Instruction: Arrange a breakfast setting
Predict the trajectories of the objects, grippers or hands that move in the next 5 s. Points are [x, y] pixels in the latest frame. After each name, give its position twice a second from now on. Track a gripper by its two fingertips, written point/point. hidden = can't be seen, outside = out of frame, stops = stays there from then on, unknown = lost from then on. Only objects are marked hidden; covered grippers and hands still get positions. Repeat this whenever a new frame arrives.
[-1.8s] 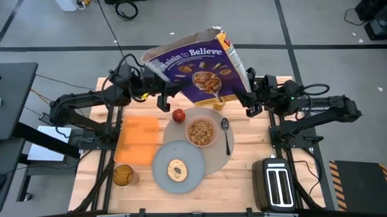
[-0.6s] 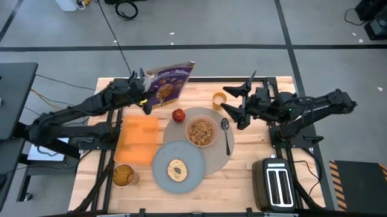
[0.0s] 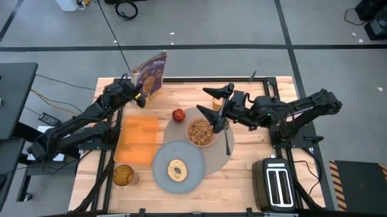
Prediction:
purple cereal box: [149, 79] [145, 77] [142, 77] [141, 79] stops
robot's left gripper: [143, 85]/[143, 86] [137, 84]/[140, 85] [131, 84]/[138, 87] [127, 76]/[135, 81] [124, 67]/[132, 72] [131, 67]/[134, 75] [149, 85]/[148, 94] [164, 94]/[163, 104] stops
robot's right gripper: [197, 105]/[203, 89] [192, 101]/[198, 87] [200, 96]/[204, 81] [201, 101]/[205, 85] [201, 106]/[204, 90] [220, 101]/[229, 89] [219, 110]/[223, 97] [219, 108]/[221, 101] [216, 109]/[217, 106] [215, 107]/[215, 106] [215, 109]/[214, 109]

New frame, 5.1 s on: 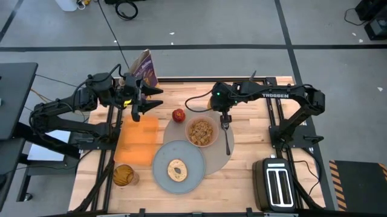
robot's left gripper: [163, 91]/[163, 102] [163, 91]/[163, 101] [163, 91]/[163, 101] [163, 91]/[163, 101] [164, 92]/[163, 102] [163, 91]/[162, 101] [167, 90]/[168, 100] [168, 95]/[171, 105] [150, 95]/[153, 106] [150, 97]/[152, 107] [150, 99]/[153, 108]
robot's right gripper: [215, 109]/[215, 109] [217, 114]/[217, 113] [216, 115]/[216, 113] [214, 115]/[213, 111] [206, 109]/[205, 103] [206, 99]/[206, 99] [226, 110]/[225, 109] [231, 116]/[231, 114] [240, 118]/[240, 117] [250, 114]/[250, 112] [251, 114]/[251, 112]

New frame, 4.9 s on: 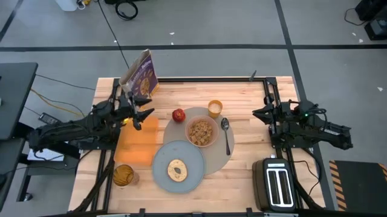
robot's left gripper: [152, 100]/[155, 109] [144, 99]/[147, 107] [147, 103]/[149, 111] [151, 116]/[152, 125] stops
robot's right gripper: [252, 113]/[252, 111] [245, 118]/[244, 116] [240, 120]/[240, 119] [240, 123]/[240, 121] [240, 122]/[240, 120] stops

